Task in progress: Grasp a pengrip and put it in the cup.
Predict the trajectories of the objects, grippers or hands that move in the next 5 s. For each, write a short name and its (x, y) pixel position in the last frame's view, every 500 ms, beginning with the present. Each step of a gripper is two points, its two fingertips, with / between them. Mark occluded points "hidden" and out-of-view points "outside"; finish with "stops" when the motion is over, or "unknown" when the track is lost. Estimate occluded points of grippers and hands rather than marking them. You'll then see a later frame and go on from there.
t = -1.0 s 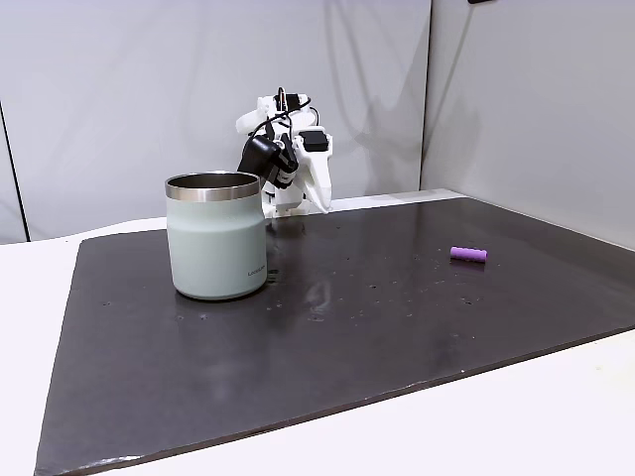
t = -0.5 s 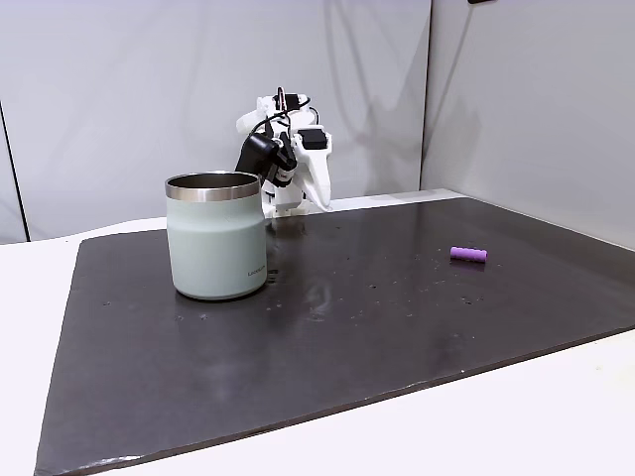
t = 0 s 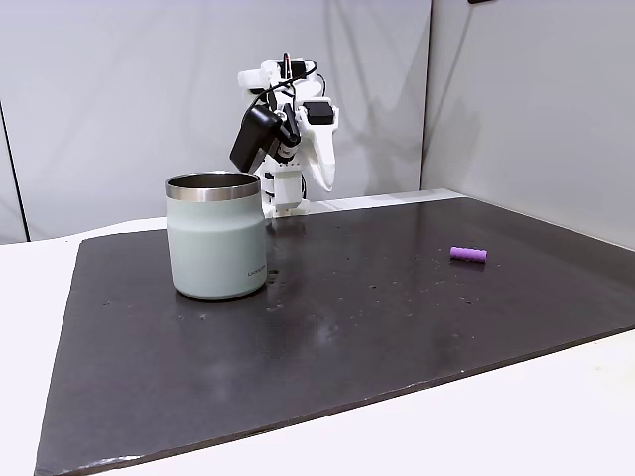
purple pen grip: (468, 255) (468, 255) (468, 255) (468, 255) (468, 255) (468, 255) (468, 255) (463, 252) (449, 244) (435, 236) (378, 166)
white robot gripper: (328, 191)/(331, 187) (365, 214)/(369, 210) (406, 226)/(410, 222) (429, 232)/(434, 227) (440, 231)/(446, 225) (450, 226)/(456, 220) (454, 228)/(463, 223) (450, 237)/(463, 230) (440, 238)/(451, 231) (430, 239)/(439, 232) (372, 173)/(386, 168)

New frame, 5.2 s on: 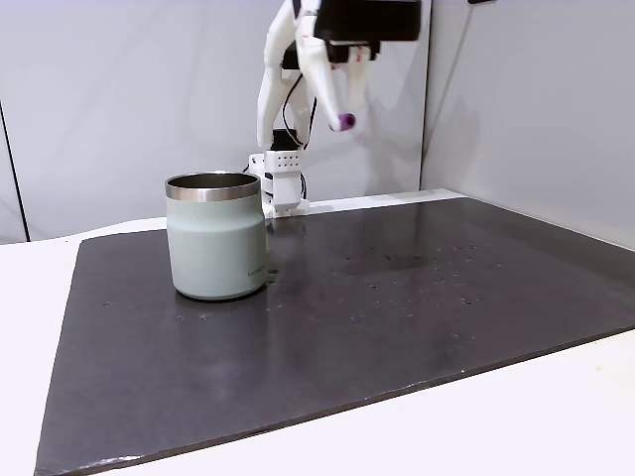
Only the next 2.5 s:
purple pen grip: (343, 122) (210, 89) (179, 131) (177, 169) (200, 173) hidden
white robot gripper: (336, 129)/(354, 125) (203, 96)/(217, 94) (172, 137)/(187, 135) (172, 173)/(185, 171) (195, 176)/(208, 176) (205, 175)/(240, 173)

